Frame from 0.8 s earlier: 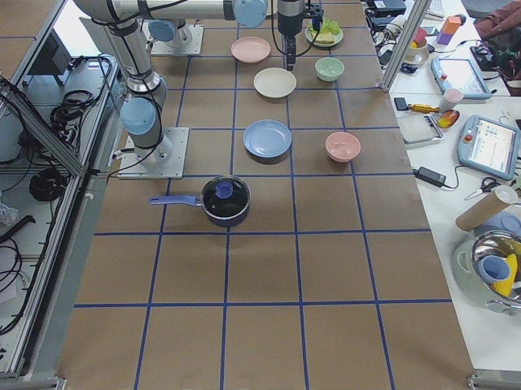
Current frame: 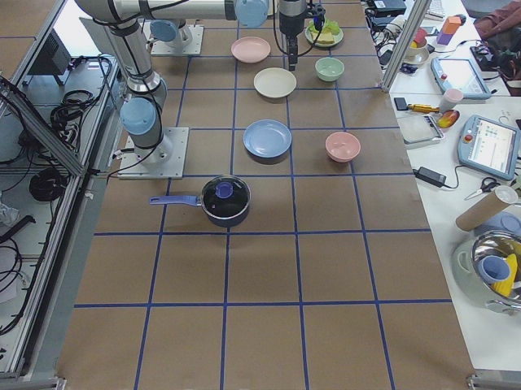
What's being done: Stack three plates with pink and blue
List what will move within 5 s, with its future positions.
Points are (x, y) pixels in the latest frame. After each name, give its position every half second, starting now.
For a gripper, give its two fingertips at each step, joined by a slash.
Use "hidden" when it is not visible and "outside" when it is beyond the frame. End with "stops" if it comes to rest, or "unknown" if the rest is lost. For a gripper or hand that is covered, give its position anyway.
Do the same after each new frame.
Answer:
pink plate: (251, 50) (251, 50) (251, 50) (251, 50) (251, 50) (249, 50) (252, 48) (262, 44) (272, 40) (276, 48) (276, 63)
blue plate: (267, 138) (267, 138) (267, 138) (267, 138) (267, 138) (267, 138) (269, 138) (273, 137) (278, 137) (282, 135) (286, 133)
right gripper: (292, 70)/(292, 67) (290, 72)/(290, 69) (285, 98)/(285, 94) (280, 126)/(280, 122) (275, 153)/(276, 149) (271, 159)/(272, 155) (270, 161)/(271, 157) (274, 158)/(274, 155) (277, 155)/(277, 153) (281, 153)/(281, 151) (286, 151)/(286, 148)
left gripper: outside outside outside outside (247, 60)/(247, 56) (245, 61)/(245, 59) (249, 60)/(249, 58) (261, 55)/(261, 53) (273, 51)/(273, 48) (278, 59)/(278, 56) (278, 74)/(278, 71)

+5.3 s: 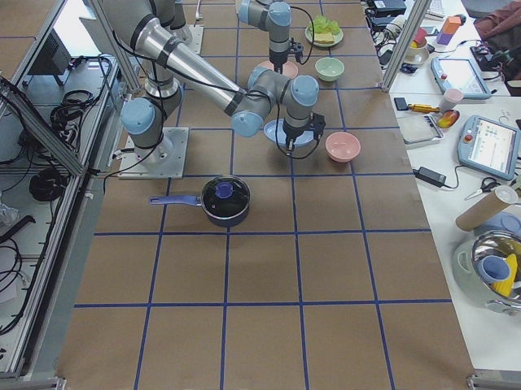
pink plate: (277, 71) (276, 76) (275, 80) stops
blue plate: (288, 132) (289, 124) (289, 117) (288, 105) (284, 88) (281, 76) (276, 76) stops
right gripper: (289, 149)/(289, 147) (289, 142)/(289, 139) (290, 134)/(290, 132) (287, 121)/(287, 119) (281, 104)/(281, 101) (276, 91)/(276, 88) (271, 90)/(271, 88) (272, 97)/(272, 93) (287, 96)/(287, 92) (303, 91)/(303, 87) (295, 75)/(295, 72)
left gripper: (278, 83)/(278, 80) (281, 69)/(281, 66) (284, 54)/(284, 51) (286, 47)/(286, 44) outside outside outside outside outside outside outside

